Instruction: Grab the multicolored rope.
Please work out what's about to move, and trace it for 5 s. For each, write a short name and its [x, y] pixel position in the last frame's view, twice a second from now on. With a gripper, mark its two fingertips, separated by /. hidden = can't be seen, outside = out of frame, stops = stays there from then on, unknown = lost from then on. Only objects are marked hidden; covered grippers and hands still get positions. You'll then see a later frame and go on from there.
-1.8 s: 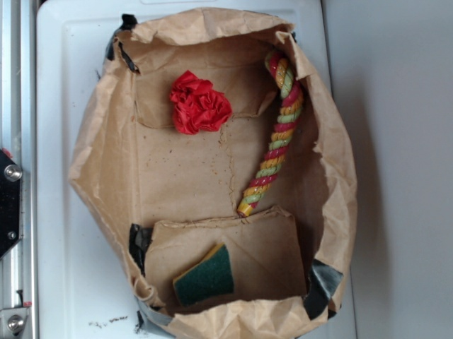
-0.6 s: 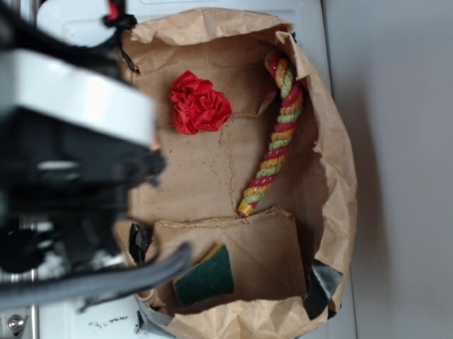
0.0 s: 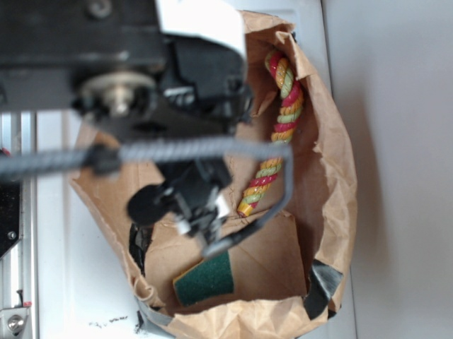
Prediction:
multicolored twisted rope: [278, 133] [278, 133] [278, 133] [279, 133] [280, 134] [278, 135] [268, 137] [257, 140] [251, 141] stops
robot's right gripper: [182, 86]/[216, 168] [215, 73]/[264, 136] [236, 76]/[290, 123] [264, 64]/[318, 109] [280, 56]/[332, 101] [284, 52]/[335, 98] [284, 52]/[334, 99] [268, 68]/[314, 118] [259, 78]/[300, 128] [259, 62]/[303, 110] [250, 65]/[304, 103]

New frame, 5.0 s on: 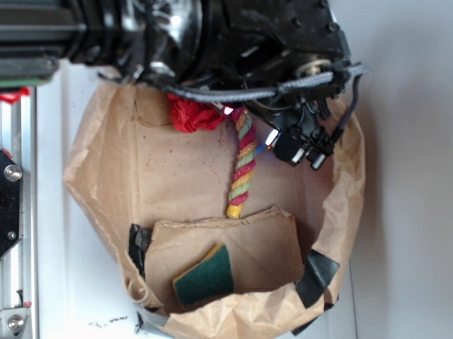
multicolored twisted rope: [251, 141] [251, 141] [251, 141] [251, 141] [251, 141] [251, 141] [251, 141] [254, 142] [267, 146] [274, 148] [262, 149]
red crumpled paper: [200, 104] [200, 104] [199, 106] [199, 110] [198, 114] [198, 114] hidden hidden [194, 140] [176, 147] [176, 147]
robot's right gripper: [250, 65]/[304, 103] [238, 77]/[297, 105] [239, 89]/[298, 116] [248, 103]/[306, 127] [253, 118]/[310, 139] [253, 118]/[310, 139] [241, 129]/[296, 151] [246, 131]/[298, 151] [259, 130]/[289, 140] [260, 130]/[284, 138] [261, 129]/[282, 146]

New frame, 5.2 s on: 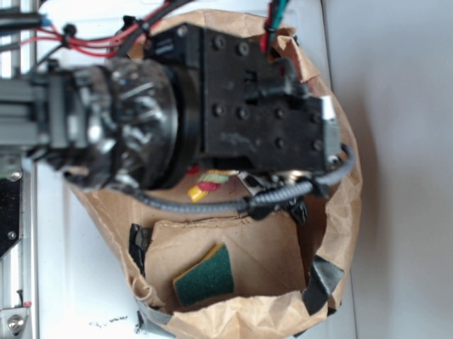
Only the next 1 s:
multicolored twisted rope: [256, 150] [242, 150] hidden
robot's right gripper: [262, 131]/[281, 152] [250, 138]/[267, 167] [246, 146]/[252, 184]

